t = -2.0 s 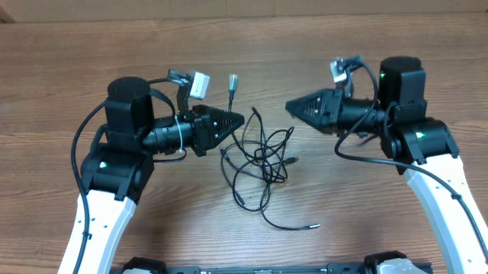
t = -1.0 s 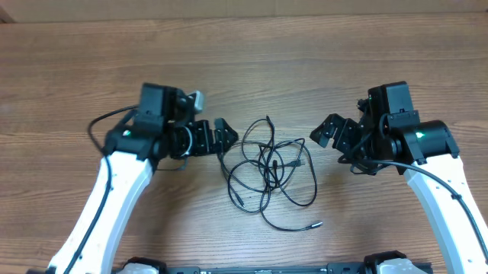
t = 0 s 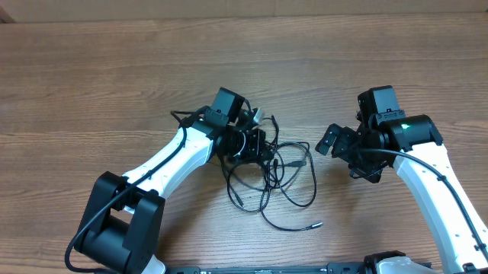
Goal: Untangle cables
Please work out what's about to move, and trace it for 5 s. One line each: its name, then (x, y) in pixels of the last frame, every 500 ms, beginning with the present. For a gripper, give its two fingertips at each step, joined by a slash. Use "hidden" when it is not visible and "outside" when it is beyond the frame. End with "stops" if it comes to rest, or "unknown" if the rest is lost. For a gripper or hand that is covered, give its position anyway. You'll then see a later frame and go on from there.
black cable with silver USB plug: (281, 162) (283, 120) (278, 98) (265, 105) (251, 113) (244, 117) (243, 117) (243, 118) (245, 120) (247, 108) (210, 107)
thin black cable: (257, 172) (272, 143) (276, 132) (265, 147) (254, 161) (250, 167) (250, 167) (250, 167) (250, 167) (249, 160) (233, 133)
long black cable: (267, 183) (272, 155) (270, 144) (258, 157) (246, 170) (241, 175) (241, 175) (241, 175) (241, 175) (235, 169) (242, 156)
robot's left gripper: (273, 156)/(273, 156) (299, 99)/(300, 100) (244, 92)/(244, 92) (235, 96)/(235, 96) (235, 98)/(235, 98) (236, 95)/(236, 95) (235, 93)/(235, 93) (236, 94)/(236, 94) (237, 101)/(237, 102) (236, 89)/(236, 89) (195, 72)/(195, 72)
robot's right gripper: (319, 150)/(353, 169) (319, 151)/(353, 170) (317, 150)/(350, 169) (293, 136)/(319, 152) (280, 125)/(296, 138) (279, 125)/(294, 136) (258, 130)/(267, 133) (251, 140)/(274, 150) (250, 132)/(272, 144) (236, 141)/(261, 148) (258, 152)/(292, 163)

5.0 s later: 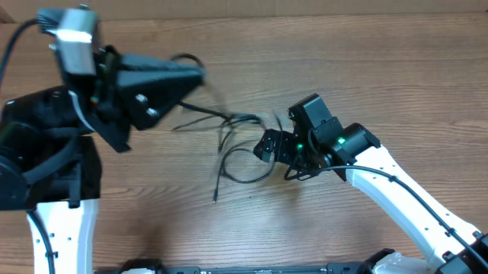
black cable with silver USB plug: (210, 107) (188, 109) (188, 111) (190, 111) (194, 113) (194, 114) (195, 115) (195, 115) (195, 114) (197, 115) (203, 118)
thin black cable: (233, 133) (205, 153) (212, 153) (213, 152) (215, 153) stops
robot's left gripper: (195, 72)/(195, 72) (172, 62)/(172, 62) (175, 69)/(175, 69) (183, 72)/(183, 72) (185, 74)/(185, 75) (192, 76)/(192, 76) (196, 78)/(196, 78) (198, 81)/(198, 81) (197, 80)/(197, 80) (197, 80)/(197, 80) (211, 86)/(211, 87)
robot's right gripper: (258, 152)/(292, 163) (242, 147)/(272, 154) (216, 134)/(233, 140) (220, 139)/(247, 152) (223, 145)/(246, 158) (216, 131)/(230, 144) (217, 129)/(232, 143) (229, 134)/(231, 136) (237, 141)/(237, 141) (227, 136)/(237, 147) (226, 129)/(233, 137)

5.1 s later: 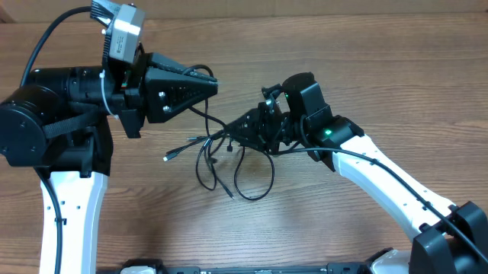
black cable with silver USB plug: (204, 119) (213, 126) (209, 116) (208, 113) (206, 107) (206, 99) (206, 88) (179, 93) (167, 103) (171, 106) (197, 110)
thin black cable: (215, 157) (220, 163) (221, 161) (221, 161) (220, 161) (220, 161) (249, 137) (255, 131) (227, 140) (222, 142) (225, 143)
long black cable: (241, 165) (244, 163) (244, 167) (244, 167) (244, 167) (242, 166) (247, 158) (264, 145) (249, 150) stops
robot's left gripper: (215, 88)/(215, 88) (215, 86)/(215, 87) (213, 71)/(213, 72) (212, 66)/(212, 66) (210, 59)/(210, 59) (199, 43)/(199, 44) (169, 42)/(169, 42) (139, 57)/(139, 57) (138, 56)/(138, 56) (148, 59)/(148, 59) (192, 72)/(192, 72)
robot's right gripper: (228, 131)/(231, 135) (238, 141)/(238, 141) (262, 158)/(262, 158) (231, 159)/(243, 160) (210, 170)/(232, 163) (224, 172)/(224, 172) (274, 164)/(274, 164) (299, 156)/(299, 156) (291, 147)/(315, 162) (258, 120)/(279, 130) (237, 136)/(260, 141)

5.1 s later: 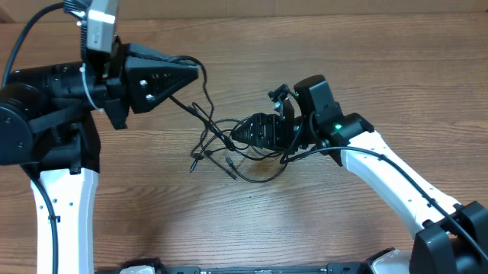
black cable with silver USB plug: (201, 110) (209, 111) (220, 112) (230, 112) (240, 116) (242, 116) (243, 115) (236, 110) (233, 108) (237, 107) (238, 104)
thin black cable: (225, 143) (226, 144) (223, 148) (225, 147) (227, 145) (229, 145) (230, 145) (229, 144) (229, 145) (229, 151) (230, 155)
long black cable: (246, 151) (245, 152) (242, 159) (241, 161) (241, 157) (243, 155) (244, 154) (246, 155) (245, 157) (243, 166) (243, 173)
robot's left gripper: (197, 73)/(197, 73) (216, 76)/(216, 76) (237, 74)/(237, 75) (257, 78)/(257, 79) (259, 80)/(259, 80) (259, 78)/(259, 78) (259, 76)/(259, 77) (243, 70)/(243, 70) (249, 71)/(249, 71) (265, 70)/(265, 70) (265, 57)/(264, 57)
robot's right gripper: (236, 137)/(259, 143) (225, 150)/(252, 154) (219, 158)/(247, 160) (216, 154)/(244, 156) (234, 122)/(256, 132) (231, 124)/(248, 133) (238, 126)/(258, 139) (240, 131)/(256, 140) (253, 118)/(271, 131) (226, 152)/(250, 157) (219, 167)/(246, 170)

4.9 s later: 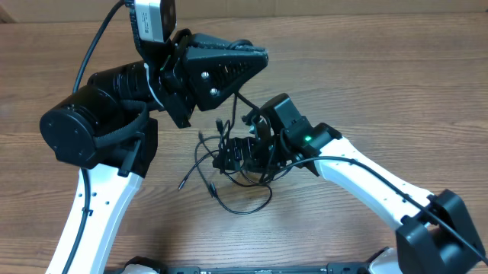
black cable with silver USB plug: (241, 107) (218, 89) (175, 70) (103, 91) (88, 99) (64, 125) (39, 151) (37, 162) (56, 174) (53, 180) (53, 180)
thin black cable: (229, 156) (241, 150) (261, 133) stops
long black cable: (241, 174) (259, 167) (275, 151) stops
robot's left gripper: (265, 59)/(265, 59) (195, 19)/(195, 19) outside outside outside outside outside outside outside outside (74, 133)/(92, 104)
robot's right gripper: (218, 166)/(244, 168) (258, 164)/(291, 172) (286, 154)/(319, 166) (310, 150)/(343, 163) (317, 148)/(350, 162) (316, 148)/(349, 163) (312, 146)/(345, 161) stops

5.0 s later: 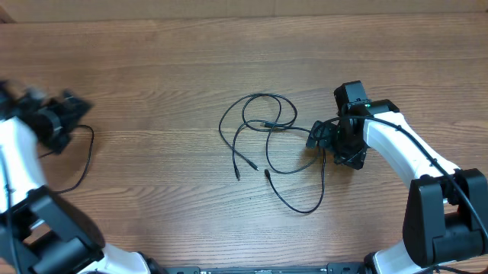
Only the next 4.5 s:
thin black cable: (264, 133) (264, 133) (264, 133) (262, 131) (255, 113) (240, 85) (160, 84) (81, 82) (57, 90) (54, 97)
robot's left gripper: (74, 133)/(92, 104) (202, 106)/(233, 102) (255, 131)/(288, 139) (272, 143)/(272, 143) (288, 81)/(288, 81) (237, 9)/(237, 9) outside (43, 1)/(43, 1) (14, 67)/(14, 67) outside
robot's right gripper: (310, 146)/(342, 161) (305, 146)/(336, 162) (325, 138)/(350, 163) (330, 142)/(357, 165) (331, 144)/(359, 166) (331, 146)/(360, 167) stops

